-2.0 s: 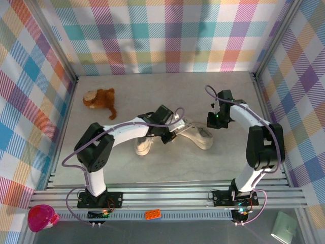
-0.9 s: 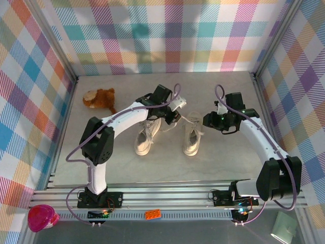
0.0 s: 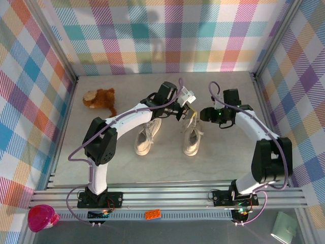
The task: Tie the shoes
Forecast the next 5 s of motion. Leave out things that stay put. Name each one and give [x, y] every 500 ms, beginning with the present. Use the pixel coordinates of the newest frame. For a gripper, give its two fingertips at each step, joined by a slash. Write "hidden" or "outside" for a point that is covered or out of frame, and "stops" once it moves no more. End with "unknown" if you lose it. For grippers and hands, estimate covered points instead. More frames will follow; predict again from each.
robot's left gripper: [196, 114]/[196, 114] [196, 115]/[196, 115] [197, 119]/[197, 119] [197, 123]/[197, 123] [190, 118]/[190, 118] [191, 114]/[191, 114] [193, 112]/[194, 112] [193, 113]/[193, 113] [172, 108]/[177, 114] [172, 120]/[174, 128] [173, 124]/[173, 124]
robot's right gripper: [201, 117]/[208, 118] [200, 124]/[202, 124] [198, 108]/[199, 109] [178, 109]/[182, 109] [194, 106]/[201, 104] [188, 122]/[195, 117] [186, 121]/[193, 116] [190, 118]/[190, 118] [192, 119]/[192, 119] [192, 121]/[192, 121] [192, 123]/[192, 122]

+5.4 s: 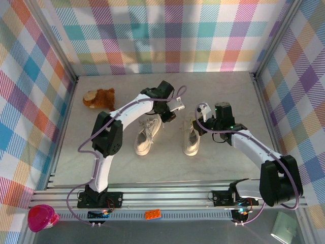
robot's left gripper: [172, 119]/[172, 119] [177, 128]/[177, 128] [201, 134]/[205, 133] [182, 126]/[187, 127] [178, 109]/[182, 109] [187, 116]/[191, 117] [189, 119]/[193, 120] [189, 121]/[189, 121] [185, 121]/[185, 121] [187, 120]/[188, 120] [186, 118]/[186, 118]
robot's right gripper: [192, 122]/[192, 122] [189, 120]/[190, 120] [188, 118]/[188, 118] [189, 120]/[189, 120] [187, 125]/[187, 125] [187, 125]/[187, 125] [187, 126]/[187, 125] [186, 127]/[191, 121] [206, 124]/[214, 125] [199, 140]/[202, 142] [194, 138]/[198, 140]

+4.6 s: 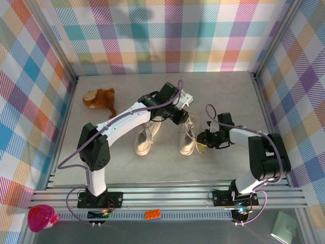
robot's left gripper: [187, 118]/[187, 119] [186, 119]/[186, 119] [185, 118]/[185, 118] [184, 117]/[184, 117] [183, 118]/[183, 118] [184, 118]/[184, 118] [183, 118]/[183, 118] [182, 117]/[182, 117] [182, 118]/[182, 118] [181, 118]/[181, 119] [180, 119]/[180, 120]
robot's right gripper: [196, 141]/[199, 143] [195, 133]/[200, 135] [192, 119]/[196, 121] [189, 123]/[192, 124] [192, 124]/[194, 124] [191, 123]/[195, 124] [188, 126]/[191, 126] [193, 121]/[193, 121] [190, 127]/[192, 127] [188, 126]/[190, 126] [193, 122]/[194, 122]

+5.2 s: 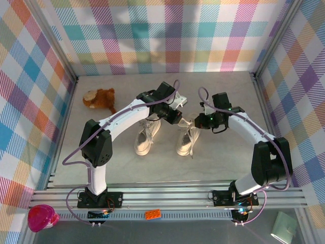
robot's left gripper: [179, 120]/[180, 120] [180, 120]/[180, 120] [180, 120]/[180, 120] [179, 119]/[180, 119] [179, 119]/[179, 119] [178, 116]/[178, 116] [178, 117]/[180, 118] [174, 113]/[177, 121] [186, 115]/[185, 126] [191, 121]/[188, 134] [192, 126]/[190, 135]

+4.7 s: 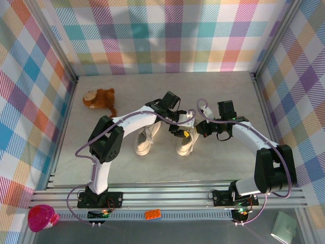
robot's left gripper: [192, 123]/[189, 135] [192, 127]/[190, 134] [190, 126]/[189, 131] [190, 121]/[189, 129] [189, 119]/[189, 129] [190, 117]/[189, 127] [190, 117]/[188, 130] [192, 119]/[190, 130] [193, 118]/[191, 129] stops

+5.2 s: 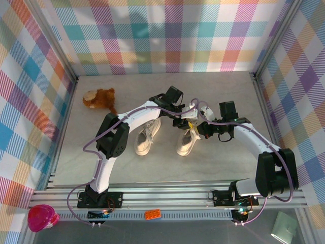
robot's right gripper: [195, 129]/[195, 129] [193, 128]/[193, 128] [192, 128]/[193, 127] [197, 124]/[201, 122] [198, 129]/[202, 131] [193, 131]/[197, 134] [194, 128]/[194, 128] [195, 127]/[195, 127] [192, 127]/[192, 127] stops

